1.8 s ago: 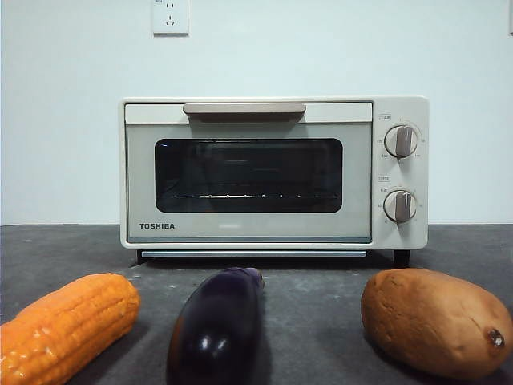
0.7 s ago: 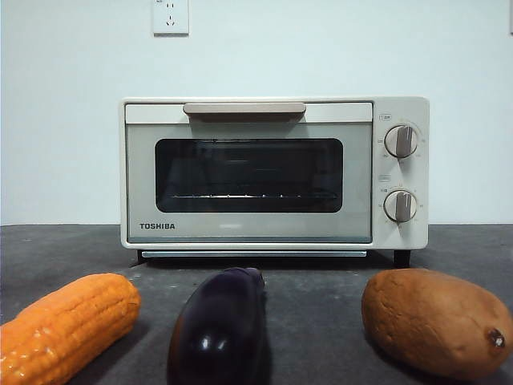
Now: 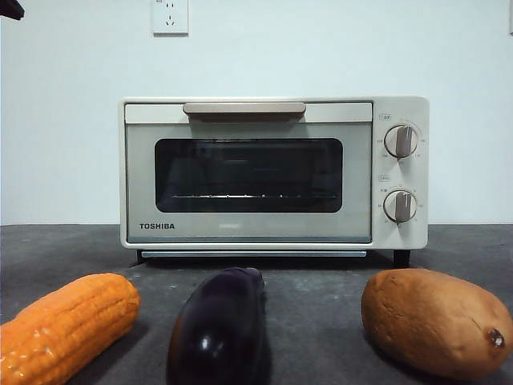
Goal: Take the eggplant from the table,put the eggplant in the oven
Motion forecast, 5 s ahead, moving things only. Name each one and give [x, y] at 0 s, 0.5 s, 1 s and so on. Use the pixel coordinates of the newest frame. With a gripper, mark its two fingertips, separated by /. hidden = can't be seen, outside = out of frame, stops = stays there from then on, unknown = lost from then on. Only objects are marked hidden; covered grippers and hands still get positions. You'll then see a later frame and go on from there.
purple eggplant: [217, 330] [217, 330] [217, 330] [247, 291] [292, 230] hidden hidden hidden hidden [292, 101] [279, 140]
oven door with glass window: [248, 172] [248, 172] [248, 172] [248, 172] [248, 172] [248, 172] [248, 175] [244, 225] [240, 261] stops
left gripper: [19, 19]/[24, 13] [22, 17]/[27, 11] [21, 20]/[26, 14] [21, 23]/[26, 17] [76, 28]/[80, 23] [210, 49]/[215, 44] [227, 104]/[234, 100] [217, 89]/[225, 85] [174, 90]/[182, 85] [68, 149]/[76, 143] [31, 167]/[39, 161]
right gripper: outside [332, 25]/[398, 86] [238, 195]/[320, 229] [196, 271]/[275, 281] [220, 229]/[281, 226] outside outside outside outside [261, 98]/[252, 109] [254, 139]/[244, 149]

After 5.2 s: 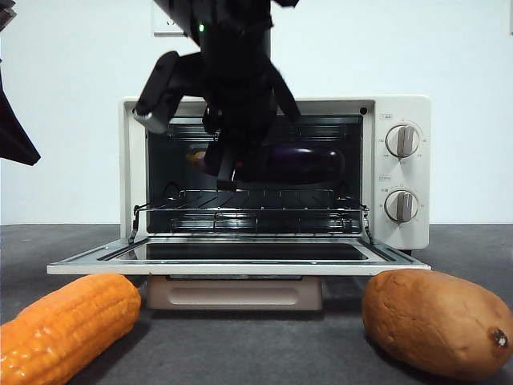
purple eggplant: [271, 163] [271, 182] [271, 182] [271, 182] [271, 181] [272, 176] stops
oven door with glass window: [240, 261] [240, 261] [240, 261] [240, 261] [242, 257] [244, 237] [248, 183] [249, 172] stops
left gripper: [32, 164]/[39, 158] [32, 165]/[40, 158] [46, 215]/[53, 208] [62, 273]/[69, 267] [80, 291]/[86, 285] [91, 266]/[98, 259] [128, 179]/[132, 173] [137, 125]/[142, 119] [76, 113]/[81, 108] [42, 144]/[49, 136] [42, 132]/[47, 126]
right gripper: [249, 163]/[240, 173] [247, 177]/[241, 190] [236, 159]/[226, 170] outside outside outside outside [463, 100]/[473, 102] [453, 164]/[460, 169] [463, 138]/[468, 145] [447, 38]/[451, 44]

